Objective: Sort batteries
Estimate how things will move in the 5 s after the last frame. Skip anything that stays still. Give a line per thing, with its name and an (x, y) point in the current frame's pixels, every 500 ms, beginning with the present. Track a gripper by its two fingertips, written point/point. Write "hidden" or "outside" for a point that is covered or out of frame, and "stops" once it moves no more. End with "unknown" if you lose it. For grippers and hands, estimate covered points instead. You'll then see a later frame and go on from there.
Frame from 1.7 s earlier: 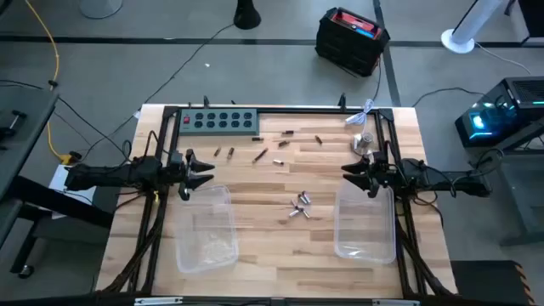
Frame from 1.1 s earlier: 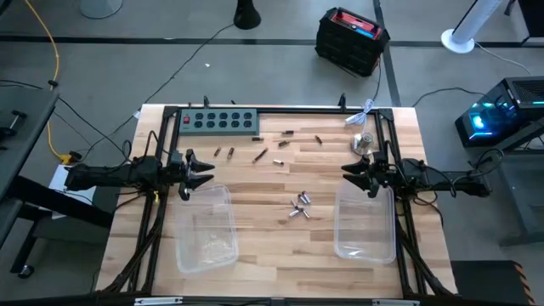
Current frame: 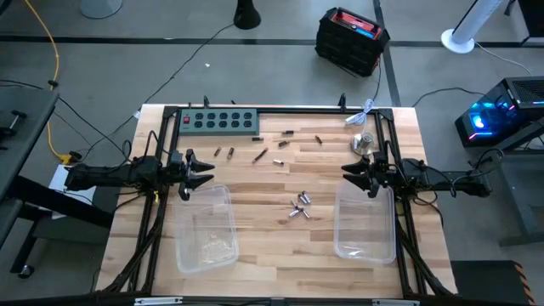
clear plastic container: (365, 221) (365, 221) (365, 221) (365, 221) (365, 221) (363, 221) (349, 216) (331, 207) stops
robot's right gripper: (343, 176)/(341, 169) (343, 176)/(341, 169) (343, 176)/(341, 169) (375, 135)/(367, 133) (353, 203)/(351, 194) (346, 220)/(354, 212) (319, 207)/(327, 199) (317, 157)/(326, 147) (323, 125)/(333, 119) (314, 141)/(323, 136) (315, 142)/(315, 141)

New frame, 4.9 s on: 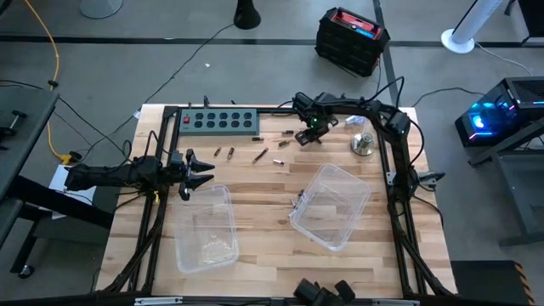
black battery: (319, 139) hidden hidden hidden (322, 220) (322, 220) (322, 220) (322, 220) (322, 220) (321, 222) (330, 212)
black battery: (284, 144) (284, 144) (284, 144) (284, 144) (284, 144) (284, 144) (284, 144) (281, 146) (273, 157) (269, 161) (269, 161)
robot's left gripper: (214, 168)/(213, 176) (214, 168)/(213, 176) (214, 168)/(213, 176) (214, 168)/(213, 176) (214, 167)/(213, 176) (203, 151)/(200, 157) (200, 141)/(198, 145) (202, 144)/(198, 146) (221, 149)/(221, 155) (259, 155)/(260, 161) (255, 156)/(260, 163)
robot's right gripper: (314, 143)/(318, 140) (312, 136)/(312, 136) (332, 197)/(333, 197) (317, 197)/(324, 189) (288, 134)/(295, 128) (284, 134)/(288, 127) (286, 137)/(291, 131) (288, 138)/(289, 138) (303, 171)/(303, 170) (325, 207)/(329, 202) (335, 186)/(343, 178)

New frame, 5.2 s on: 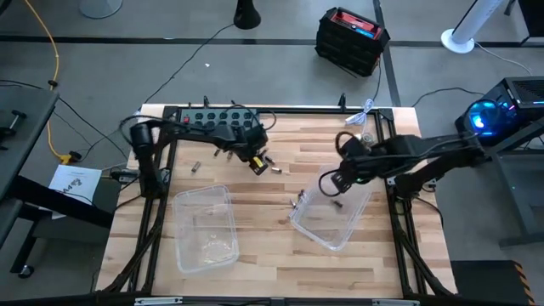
black battery: (269, 161) (269, 161) hidden hidden hidden hidden hidden hidden (320, 195) (327, 200) (335, 205)
robot's left gripper: (255, 158)/(260, 164) (256, 162)/(257, 162) (288, 154)/(288, 155) (320, 194)/(320, 195) (300, 176)/(298, 184) (273, 156)/(271, 164) (267, 165)/(267, 168) (294, 153)/(294, 155) (321, 188)/(319, 195) (276, 153)/(276, 162) (278, 161)/(280, 168)
robot's right gripper: (339, 171)/(348, 164) (341, 163)/(350, 156) (342, 154)/(351, 148) (336, 148)/(346, 141) (334, 147)/(344, 140) (329, 142)/(338, 134) (328, 141)/(337, 134) (328, 141)/(337, 133) (327, 136)/(336, 129) (319, 150)/(327, 142) (310, 153)/(317, 145)

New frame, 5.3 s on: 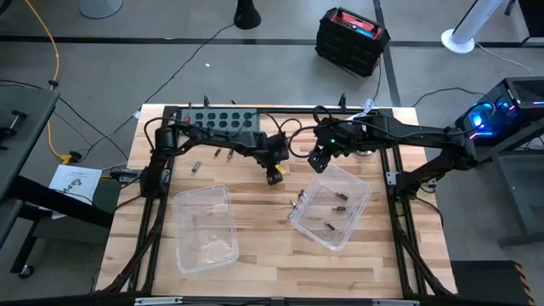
silver battery: (196, 167) (196, 167) hidden (196, 167) hidden (197, 167) (198, 167) hidden hidden (222, 229) (220, 231)
robot's left gripper: (275, 168)/(277, 175) (271, 168)/(271, 169) (212, 188)/(212, 189) (199, 206)/(202, 210) (193, 158)/(200, 164) (197, 160)/(206, 163) (195, 168)/(201, 171) (210, 151)/(211, 152) (204, 196)/(204, 197) (214, 209)/(212, 221) (236, 151)/(238, 164)
robot's right gripper: (311, 153)/(318, 145) (312, 150)/(319, 142) (310, 150)/(317, 141) (309, 142)/(315, 134) (306, 140)/(313, 132) (305, 140)/(311, 131) (305, 139)/(312, 131) (305, 137)/(312, 129) (305, 136)/(312, 128) (304, 141)/(310, 133) (335, 200)/(335, 199)

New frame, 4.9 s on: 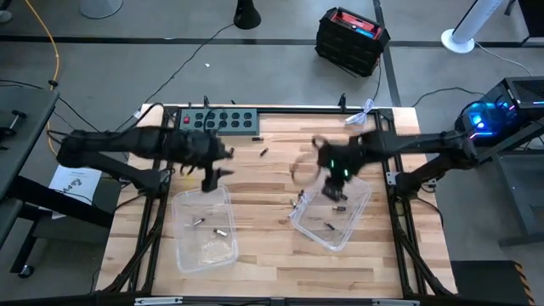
clear plastic container: (331, 207) (334, 204) (347, 187) (347, 167) (342, 155) (340, 148) (333, 150) (329, 153) (334, 152) (338, 150) (338, 150)
black battery: (342, 196) (345, 195) (348, 174) (338, 153) (327, 143) (325, 141) (316, 147) (308, 152) (309, 150) (311, 149) hidden
black battery: (339, 208) (343, 207) (352, 188) (348, 167) (337, 154) (331, 149) (317, 152) (305, 156) hidden hidden hidden
black battery: (329, 226) (331, 225) (341, 215) (347, 198) (347, 183) hidden hidden hidden hidden hidden hidden
robot's left gripper: (233, 157)/(234, 171) (257, 136)/(260, 148) (256, 141)/(259, 153) (253, 140)/(256, 152) (252, 139)/(256, 151) (252, 138)/(255, 150) (251, 139)/(254, 150) (251, 139)/(254, 151) (251, 139)/(254, 150) (251, 139)/(254, 151) (250, 132)/(254, 144)
robot's right gripper: (326, 188)/(329, 183) (349, 191)/(349, 191) (368, 162)/(368, 162) (343, 136)/(343, 136) (323, 114)/(323, 114) (299, 164)/(299, 164) (296, 211)/(300, 205) (295, 191)/(299, 184) (288, 214)/(290, 207) (291, 218)/(290, 210) (292, 216)/(292, 213)

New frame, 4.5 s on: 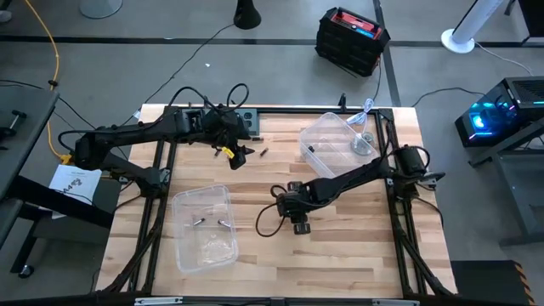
clear plastic container: (206, 229) (206, 229) (206, 229) (206, 229) (209, 228) (228, 226) (249, 222) (254, 221) (254, 221) (258, 221) (259, 222)
silver battery: (199, 222) (199, 222) (199, 222) (199, 222) (202, 221) (218, 219) (243, 218) (254, 218) (256, 219) (257, 219) (263, 226)
silver battery: (224, 224) (224, 224) (224, 224) (224, 224) (227, 224) (240, 225) (259, 223) (254, 226) (249, 234) stops
robot's left gripper: (251, 139)/(254, 151) (250, 132)/(254, 144) (214, 113)/(217, 124) (178, 183)/(178, 184) (156, 215)/(156, 215) (192, 233)/(192, 233) (226, 218)/(226, 218) (222, 195)/(222, 195) stops
robot's right gripper: (291, 218)/(290, 210) (292, 216)/(292, 213) (256, 184)/(256, 183) (237, 183)/(237, 182) (235, 184)/(235, 183) (236, 202)/(236, 201) (253, 210)/(253, 208) (268, 208)/(267, 195) (319, 228)/(323, 218) (316, 213)/(325, 209) (318, 214)/(326, 209)

